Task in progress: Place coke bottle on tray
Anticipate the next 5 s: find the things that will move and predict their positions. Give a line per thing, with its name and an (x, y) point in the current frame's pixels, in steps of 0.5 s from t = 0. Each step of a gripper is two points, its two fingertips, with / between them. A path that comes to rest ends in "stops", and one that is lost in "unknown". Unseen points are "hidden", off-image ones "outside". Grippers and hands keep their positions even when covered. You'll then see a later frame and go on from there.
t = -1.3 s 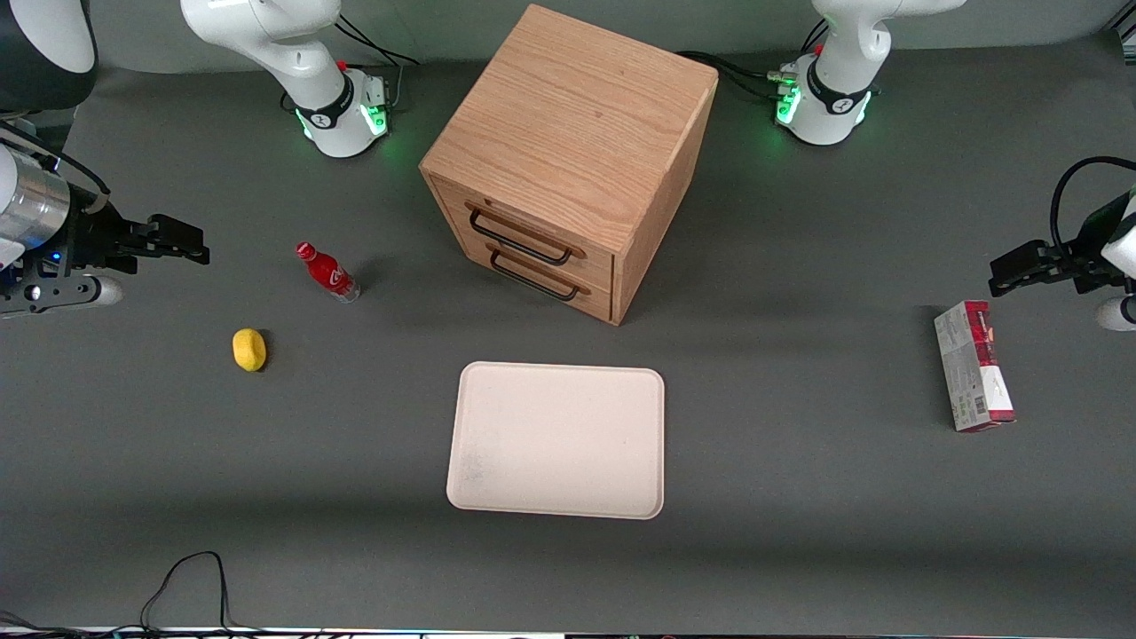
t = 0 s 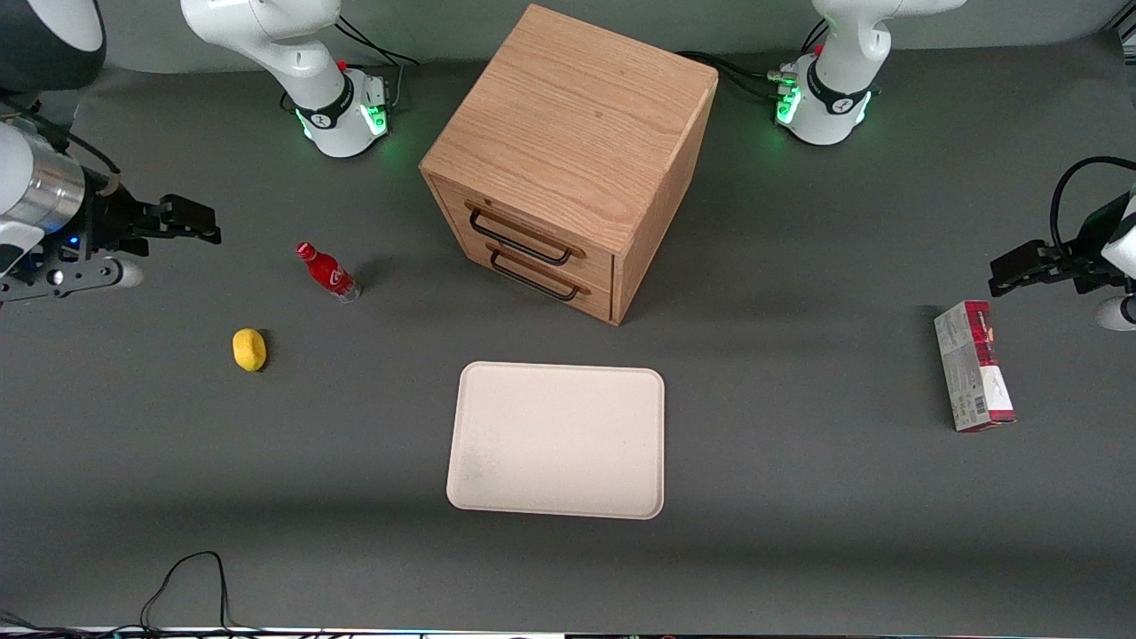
red coke bottle: (327, 272) (327, 272) (327, 272) (327, 272) (327, 272) (327, 272) (327, 272) (327, 272) (330, 273) (319, 270) (239, 251)
gripper: (150, 250)/(216, 239) (165, 186)/(229, 172) (182, 190)/(244, 177) (241, 239)/(294, 228) (270, 251)/(319, 241) (281, 255)/(328, 246) (283, 257)/(330, 248) (289, 258)/(329, 250) (303, 257)/(319, 254) (292, 254)/(308, 251) (196, 228)/(217, 225)

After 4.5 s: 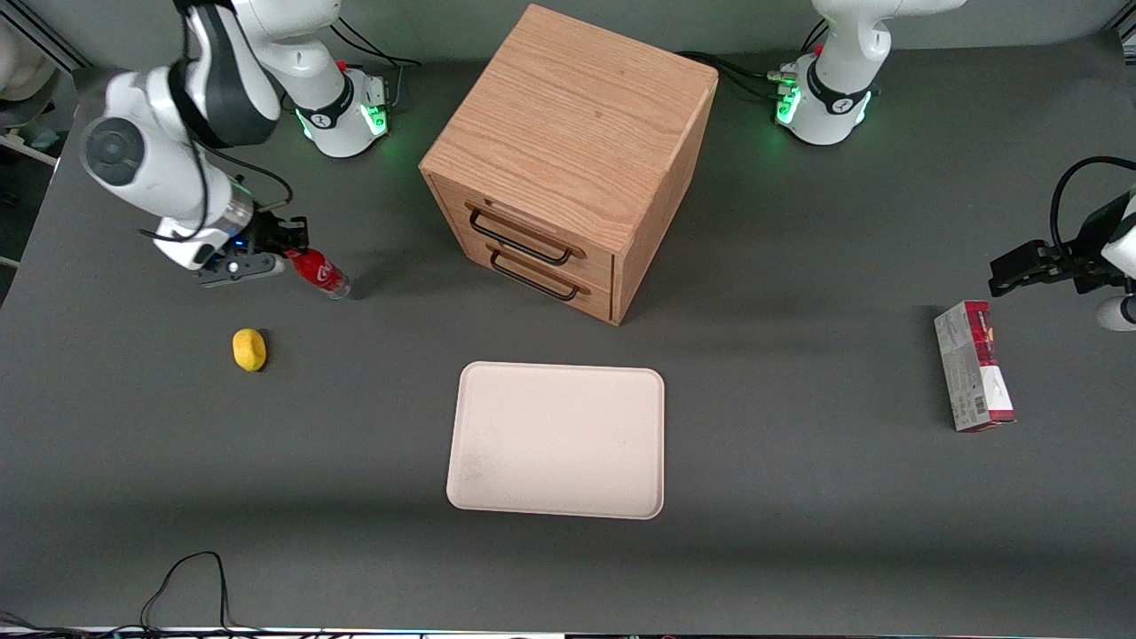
red coke bottle: (318, 270) (237, 252) (270, 299) (330, 362) (418, 435) (451, 461) (464, 463) stops
gripper: (287, 253)/(304, 250) (190, 230)/(212, 226) (178, 265)/(201, 261) (306, 344)/(327, 345) (399, 428)/(417, 434) (425, 444)/(441, 452) (447, 442)/(463, 450) (449, 443)/(465, 451) (447, 444)/(467, 455) (431, 437)/(478, 463) (430, 438)/(476, 463)

